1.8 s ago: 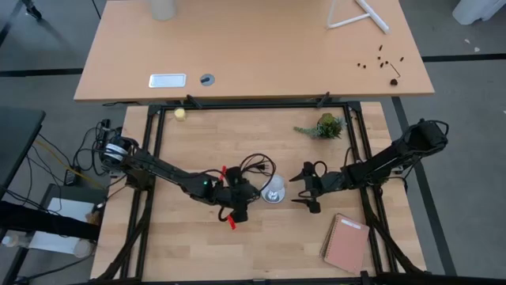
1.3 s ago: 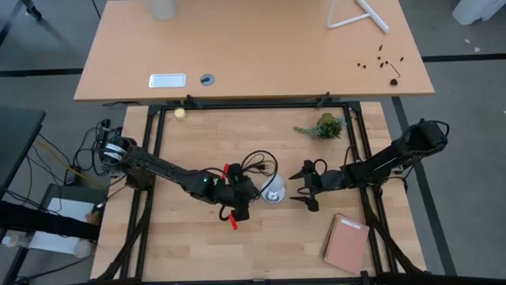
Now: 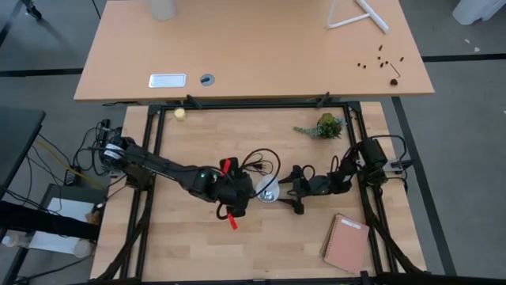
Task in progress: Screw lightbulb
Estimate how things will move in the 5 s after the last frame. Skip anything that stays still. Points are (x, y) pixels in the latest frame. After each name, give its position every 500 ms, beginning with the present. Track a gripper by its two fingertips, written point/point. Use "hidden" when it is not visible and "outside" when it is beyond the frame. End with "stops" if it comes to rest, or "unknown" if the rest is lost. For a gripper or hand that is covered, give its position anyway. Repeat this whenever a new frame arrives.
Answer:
robot's left gripper: (245, 177)/(248, 191) (245, 178)/(247, 192) (251, 179)/(253, 193) (250, 176)/(252, 190) (250, 176)/(250, 191) (257, 174)/(256, 188) (257, 174)/(255, 190) (259, 176)/(255, 194) (259, 176)/(255, 194) (260, 175)/(257, 192) (256, 174)/(260, 190)
robot's right gripper: (277, 198)/(277, 182) (274, 198)/(274, 181) (267, 194)/(268, 178) (267, 191)/(267, 182) (267, 191)/(267, 182) (262, 192)/(261, 182) (258, 194)/(257, 184) stops

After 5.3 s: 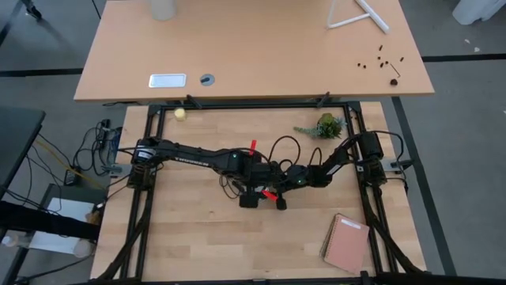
robot's left gripper: (259, 176)/(258, 193) (259, 179)/(256, 195) (258, 178)/(258, 194) (257, 180)/(261, 195) (261, 181)/(269, 195) (261, 178)/(264, 194) (260, 175)/(262, 192) (260, 171)/(262, 188) (254, 170)/(255, 188) (259, 172)/(257, 193) (260, 173)/(258, 194)

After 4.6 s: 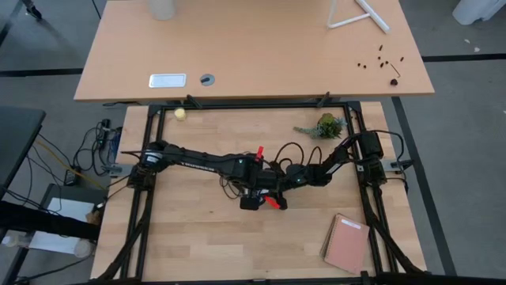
robot's left gripper: (259, 172)/(257, 194) (260, 174)/(258, 195) (260, 177)/(259, 195) (261, 176)/(259, 195) (260, 175)/(258, 194) (257, 172)/(257, 194) (250, 169)/(252, 192) (257, 178)/(259, 203) (287, 185)/(290, 212) (306, 191)/(309, 217) (302, 188)/(306, 213)
robot's right gripper: (260, 194)/(258, 185) (260, 194)/(258, 185) (260, 195)/(258, 186) (260, 195)/(259, 186) (260, 195)/(259, 185) (261, 195)/(259, 185) (262, 194)/(261, 183) (264, 196)/(262, 181) (271, 192)/(269, 175) (282, 191)/(280, 173) (289, 189)/(287, 172)

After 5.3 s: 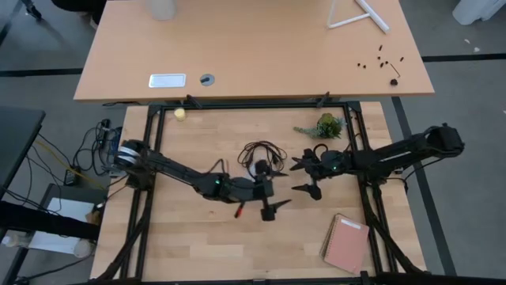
robot's left gripper: (288, 176)/(292, 200) (258, 173)/(264, 194) (247, 174)/(256, 194) (246, 173)/(257, 189) (252, 169)/(261, 183) (256, 170)/(260, 177) (258, 171)/(262, 178) stops
robot's right gripper: (291, 187)/(290, 169) (298, 179)/(299, 161) (294, 172)/(296, 153) (282, 177)/(282, 158) (275, 180)/(274, 160) (273, 179)/(271, 159) (273, 177)/(273, 158) (272, 179)/(273, 160) (276, 182)/(277, 162) stops

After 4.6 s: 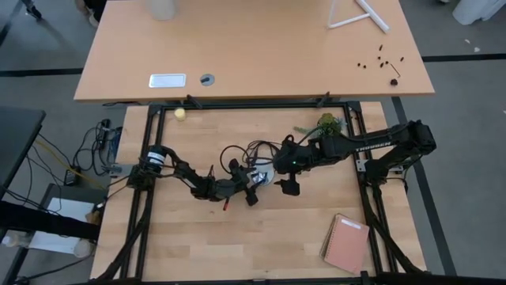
robot's right gripper: (274, 183)/(275, 164) (279, 181)/(280, 162) (286, 192)/(286, 172) (285, 190)/(284, 170) (287, 178)/(289, 159) (292, 174)/(293, 155) (285, 173)/(285, 153) (276, 177)/(273, 157) (270, 176)/(268, 156) (269, 175)/(266, 155) (271, 170)/(272, 151)

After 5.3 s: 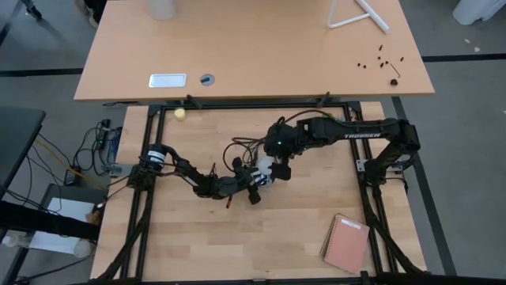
robot's left gripper: (263, 169)/(267, 177) (263, 169)/(267, 177) (263, 169)/(267, 177) (262, 169)/(267, 177) (262, 169)/(267, 178) (262, 169)/(267, 178) (262, 170)/(266, 178) (262, 169)/(267, 178) (266, 169)/(271, 180) (268, 173)/(272, 185) (268, 174)/(272, 186)
robot's right gripper: (269, 169)/(271, 150) (266, 175)/(267, 155) (262, 172)/(264, 153) (269, 173)/(268, 152) (267, 171)/(267, 150) (261, 179)/(262, 160) (263, 174)/(264, 160) (264, 180)/(262, 166) (264, 182)/(261, 169) (272, 180)/(263, 170) (275, 174)/(264, 167)

